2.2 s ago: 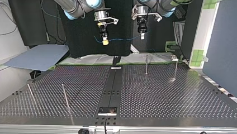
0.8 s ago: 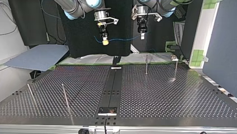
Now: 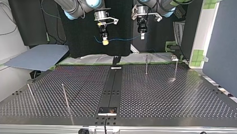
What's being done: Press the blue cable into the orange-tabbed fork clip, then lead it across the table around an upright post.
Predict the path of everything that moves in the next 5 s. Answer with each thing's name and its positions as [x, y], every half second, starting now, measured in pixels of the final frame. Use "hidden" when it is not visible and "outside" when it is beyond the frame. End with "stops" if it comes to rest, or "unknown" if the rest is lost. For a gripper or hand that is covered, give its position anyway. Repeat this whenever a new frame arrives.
blue cable: [123, 40] [123, 40] [123, 40] [123, 40] [123, 40] [123, 40] [124, 39] [124, 39] [126, 38] [125, 42] [126, 46]
robot's left gripper: [143, 39] [143, 39] [143, 39] [143, 39] [143, 39] [143, 39] [143, 37] [143, 37] [143, 37] [145, 38] [148, 42]
robot's right gripper: [106, 43] [106, 43] [106, 43] [106, 43] [106, 43] [106, 43] [106, 43] [107, 42] [108, 41] [106, 46] [107, 52]

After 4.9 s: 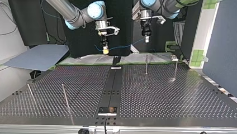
blue cable: [125, 46] [129, 47] [132, 47] [134, 49] [136, 51] [137, 54] [137, 56] [137, 56] [136, 55] stops
robot's left gripper: [147, 42] [151, 44] [154, 45] [157, 48] [157, 50] [159, 56] [161, 59] [160, 59] [159, 56] [156, 56] [155, 55]
robot's right gripper: [106, 51] [110, 53] [113, 52] [115, 53] [116, 56] [116, 58] [116, 58] stops

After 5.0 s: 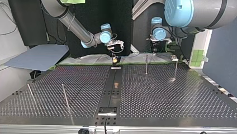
blue cable: [135, 56] [135, 57] [135, 58] [135, 58] [135, 58] [134, 58] [133, 61] stops
robot's left gripper: [155, 55] [155, 57] [156, 59] [156, 59] [156, 61] [157, 65] [159, 65] [159, 65] [157, 61] [154, 55] [154, 56]
robot's right gripper: [115, 60] [115, 61] [115, 61] [115, 61] [114, 63] [111, 66] [106, 68] stops

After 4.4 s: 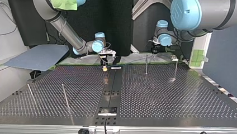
robot's left gripper: [154, 56] [154, 56] [153, 55] [151, 55] [151, 55] [151, 55] [151, 55] [149, 54] [149, 54] [146, 54] [140, 54]

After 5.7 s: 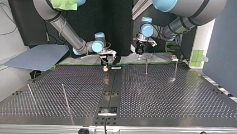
blue cable: [131, 63] [131, 63] [131, 63] [131, 64] [129, 66] [126, 70] [123, 73] [121, 77] [119, 80] [116, 84] [115, 85]
robot's left gripper: [138, 58] [140, 59] [138, 61] [140, 64] stops
robot's right gripper: [106, 68] [106, 68] [106, 68] [106, 69] [104, 73] [101, 80] [99, 86] [95, 93] [91, 98] [88, 103] [85, 104]

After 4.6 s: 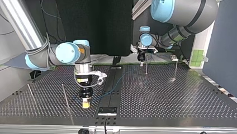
blue cable: [116, 84] [115, 85] [114, 86] [113, 87] [112, 87] [112, 88] [111, 90] [110, 91] [109, 92] [107, 94] [106, 101]
robot's left gripper: [141, 64] [141, 64] [141, 64] [140, 65] [137, 68] [136, 72] [130, 79] [122, 83] [115, 87] [114, 93] [110, 103]
robot's right gripper: [87, 103] [85, 104] [84, 106] [80, 107] [79, 106] [80, 106] [80, 106] [80, 105] [78, 104] [76, 104] [72, 106]

